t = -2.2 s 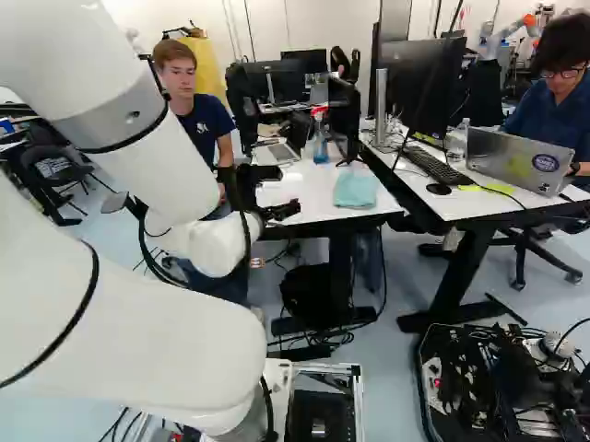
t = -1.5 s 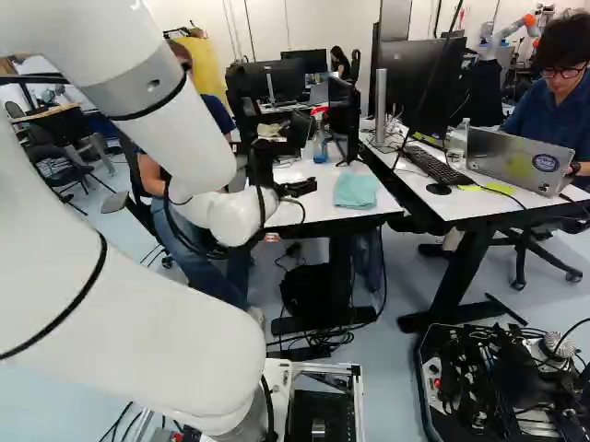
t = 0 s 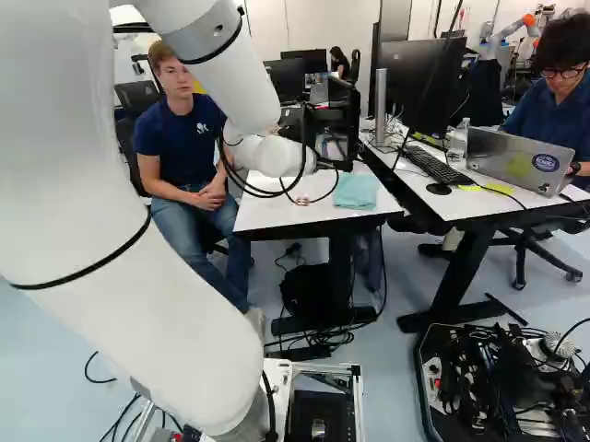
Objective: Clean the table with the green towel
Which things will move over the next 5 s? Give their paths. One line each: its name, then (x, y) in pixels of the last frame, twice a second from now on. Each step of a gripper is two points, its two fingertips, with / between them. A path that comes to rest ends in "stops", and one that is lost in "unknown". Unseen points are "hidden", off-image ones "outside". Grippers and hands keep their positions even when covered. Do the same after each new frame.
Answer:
robot's right gripper: (312, 164)/(350, 169) (321, 163)/(358, 170) (326, 161)/(361, 168) (332, 161)/(366, 168) (339, 166)/(373, 174) (340, 168)/(373, 176) (340, 177)/(372, 185) (340, 180)/(372, 188) (346, 182)/(367, 188) (355, 185)/(358, 186) (356, 178)/(358, 179)

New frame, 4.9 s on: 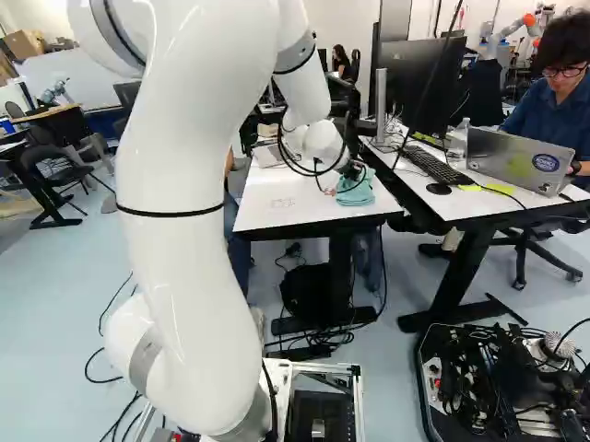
green towel: (355, 187) (353, 182) (341, 178) (327, 177) (314, 178) (301, 179) (292, 182) (285, 186) (282, 191) (281, 195) (281, 199)
robot's right gripper: (355, 180)/(358, 180) (355, 171)/(357, 172) (342, 164)/(345, 164) (329, 164)/(331, 164) (315, 165)/(318, 165) (302, 165)/(304, 166) (288, 167)/(291, 167) (282, 171)/(285, 171) (281, 179)/(284, 179) (280, 187)/(282, 187) (279, 193)/(282, 193)

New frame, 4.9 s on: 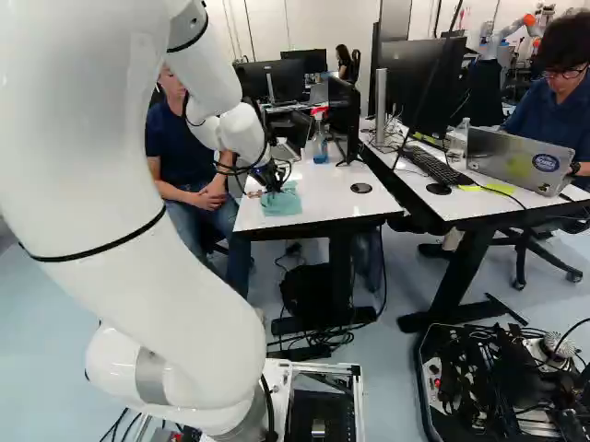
robot's right gripper: (279, 193)/(282, 193) (279, 193)/(282, 193) (280, 200)/(282, 200) (280, 200)/(283, 200) (280, 198)/(282, 198) (279, 196)/(282, 196) (279, 192)/(281, 192) (279, 194)/(282, 195) (279, 195)/(282, 195) (283, 195)/(286, 195) (295, 196)/(298, 197)

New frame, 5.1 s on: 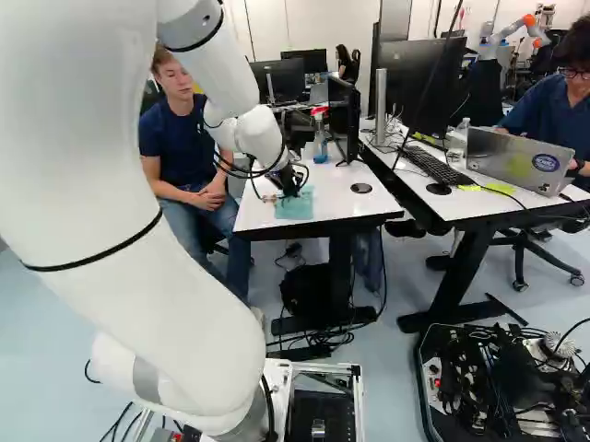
green towel: (294, 203) (291, 203) (281, 201) (269, 203) (269, 206) (280, 207) (291, 207) (291, 202) (286, 199) (277, 200) (278, 203)
robot's right gripper: (296, 198)/(299, 198) (289, 197)/(292, 197) (277, 193)/(280, 193) (264, 195)/(267, 195) (264, 202)/(267, 202) (277, 203)/(280, 204) (292, 201)/(295, 201) (295, 194)/(297, 194) (285, 190)/(288, 190) (272, 192)/(274, 192) (273, 197)/(276, 198)

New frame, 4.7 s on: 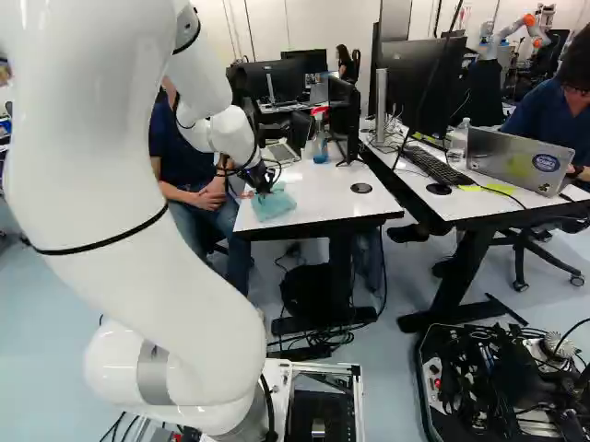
green towel: (273, 202) (281, 205) (290, 207) (299, 204) (298, 197) (292, 192) (283, 192) (273, 196) (274, 201) stops
robot's right gripper: (269, 194)/(271, 194) (278, 199)/(281, 199) (291, 199)/(294, 200) (304, 196)/(307, 197) (301, 189)/(304, 190) (293, 184)/(295, 184) (281, 184)/(284, 184) (269, 188)/(271, 188) (268, 195)/(270, 195) (278, 199)/(281, 199) (288, 201)/(291, 201)

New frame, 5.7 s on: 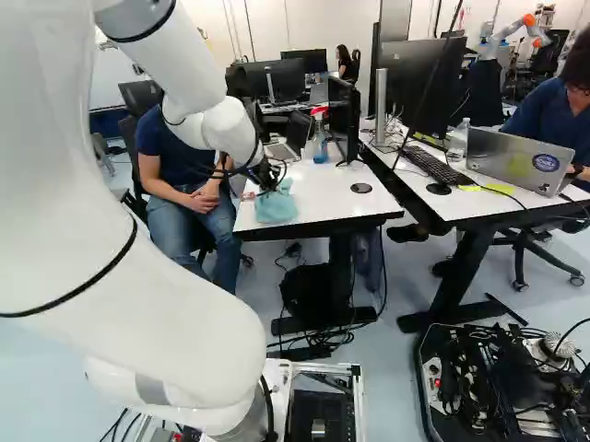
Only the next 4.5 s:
green towel: (275, 203) (267, 195) (262, 190) (256, 189) (252, 188) (248, 187) (246, 187) (247, 187) (250, 186) (256, 184)
robot's right gripper: (274, 191)/(277, 191) (269, 182)/(272, 183) (266, 177)/(269, 177) (260, 178)/(263, 179) (253, 176)/(256, 178) (254, 175)/(257, 176) (254, 175)/(257, 176) (255, 174)/(258, 175) (258, 173)/(261, 174) (264, 172)/(266, 173)

